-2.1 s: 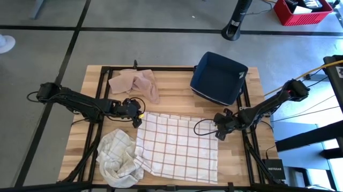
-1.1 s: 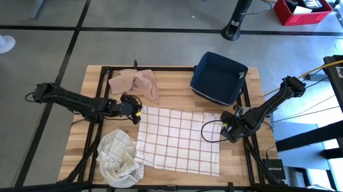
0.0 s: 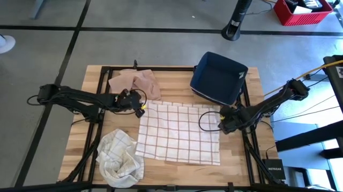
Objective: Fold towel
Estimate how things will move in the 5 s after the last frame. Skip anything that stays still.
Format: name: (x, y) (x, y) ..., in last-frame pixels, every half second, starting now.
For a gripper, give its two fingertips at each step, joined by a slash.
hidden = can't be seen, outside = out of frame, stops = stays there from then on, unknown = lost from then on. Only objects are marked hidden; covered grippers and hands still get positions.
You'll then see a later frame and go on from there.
white towel with red checks: (180, 133) (180, 133) (182, 132) (184, 132) (184, 132) (184, 132) (182, 142) stops
robot's left gripper: (140, 99)/(143, 103) (143, 111)/(145, 115) (137, 123)/(139, 127) (136, 143)/(136, 148) (122, 143)/(124, 148) (147, 122)/(149, 126) (139, 139)/(140, 144) (137, 114)/(139, 118) (140, 114)/(141, 118) (142, 115)/(142, 118) (142, 119)/(142, 120)
robot's right gripper: (223, 117)/(226, 113) (210, 123)/(212, 119) (215, 127)/(216, 124) (214, 125)/(215, 122) (212, 124)/(214, 121) (207, 125)/(208, 122) (202, 136)/(203, 133) (200, 127)/(202, 122) (200, 129)/(202, 121) (201, 126)/(203, 118) (208, 120)/(211, 113)

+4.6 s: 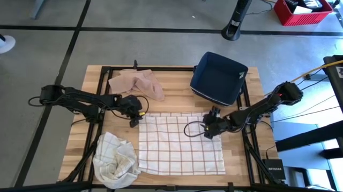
robot's left gripper: (142, 117)/(142, 119) (142, 119)/(142, 120) (142, 119)/(142, 119) (142, 119)/(142, 119) (142, 119)/(142, 119) (140, 116)/(140, 116) (142, 112)/(142, 112) (142, 107)/(142, 107) (142, 109)/(142, 109) (144, 109)/(144, 109) (145, 107)/(145, 107)
robot's right gripper: (201, 124)/(203, 116) (208, 121)/(211, 114) (208, 119)/(211, 113) (211, 119)/(212, 115) (212, 119)/(212, 119) (212, 115)/(212, 115) (216, 115)/(216, 115) (219, 114)/(219, 114) (218, 115)/(218, 115) (219, 114)/(219, 114) (225, 113)/(225, 113)

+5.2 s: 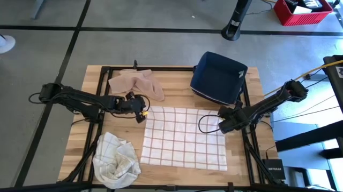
white towel with red checks: (185, 138) (186, 137) (186, 137) (184, 137) (180, 136) (180, 135) (177, 134) stops
robot's left gripper: (145, 106)/(145, 106) (143, 101)/(145, 104) (151, 120)/(152, 125) (140, 123)/(142, 126) (149, 105)/(150, 108) (136, 103)/(138, 106) (145, 102)/(147, 105) (150, 123)/(149, 129) (144, 122)/(144, 129) (142, 124)/(142, 131) (142, 124)/(142, 130)
robot's right gripper: (226, 113)/(226, 113) (226, 111)/(227, 109) (202, 128)/(204, 122) (206, 134)/(208, 128) (208, 128)/(210, 121) (215, 128)/(218, 122) (209, 126)/(211, 120) (199, 131)/(200, 124) (199, 134)/(200, 125) (208, 136)/(209, 127) (213, 136)/(213, 128)

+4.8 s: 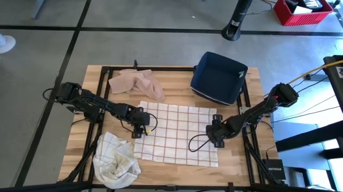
white towel with red checks: (177, 134) (176, 134) (176, 132) (175, 129) (174, 120) (173, 111) (172, 126) (172, 128) stops
robot's left gripper: (142, 124)/(142, 130) (141, 126)/(141, 128) (142, 125)/(142, 127) (139, 121)/(139, 121) (139, 110)/(139, 110) (142, 113)/(142, 113) (138, 141)/(138, 141) (137, 145)/(136, 150) (135, 124)/(136, 128) (135, 123)/(136, 127) (137, 121)/(138, 125)
robot's right gripper: (212, 136)/(212, 128) (214, 135)/(214, 132) (213, 132)/(213, 131) (213, 127)/(213, 127) (211, 115)/(211, 115) (208, 112)/(208, 112) (212, 139)/(212, 138) (217, 146)/(217, 139) (204, 129)/(205, 122) (203, 125)/(204, 118) (202, 125)/(203, 119)

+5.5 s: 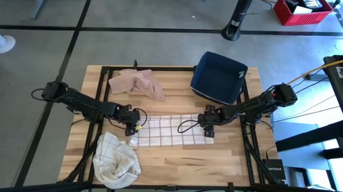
white towel with red checks: (171, 131) (171, 131) (172, 131) (172, 132) (173, 133) (173, 133) (172, 131) (170, 125) (168, 119) (167, 115) (167, 114)
robot's left gripper: (136, 121)/(137, 125) (136, 121)/(137, 125) (136, 122)/(137, 126) (136, 125)/(136, 128) (136, 127)/(136, 128) (138, 129)/(138, 131) (137, 130)/(137, 133) (136, 124)/(136, 124) (133, 115)/(133, 115) (132, 108)/(132, 109) (139, 113)/(141, 117)
robot's right gripper: (203, 126)/(203, 119) (205, 123)/(206, 116) (207, 122)/(207, 119) (207, 121)/(207, 121) (207, 120)/(207, 120) (207, 120)/(207, 119) (207, 119)/(207, 119) (206, 114)/(206, 114) (206, 105)/(206, 105) (202, 99)/(202, 99) (199, 111)/(201, 105)

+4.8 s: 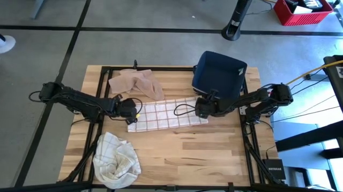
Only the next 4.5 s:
white towel with red checks: (167, 115) (166, 116) (165, 122) (166, 122) (166, 122) (166, 122) (165, 122) (165, 122) (163, 121) (161, 119)
robot's left gripper: (130, 106)/(132, 110) (138, 121)/(139, 125) (137, 125)/(138, 129) (165, 119)/(166, 123) (171, 121)/(171, 126) (171, 123)/(170, 127) (169, 123)/(169, 127) (169, 123)/(169, 128) (169, 123)/(169, 127) (159, 123)/(159, 127)
robot's right gripper: (202, 101)/(204, 96) (196, 120)/(197, 113) (197, 133)/(198, 127) (202, 126)/(205, 121) (203, 125)/(209, 122) (199, 125)/(205, 124) (199, 124)/(201, 123) (192, 120)/(192, 120) (185, 113)/(185, 113) (186, 112)/(186, 112)

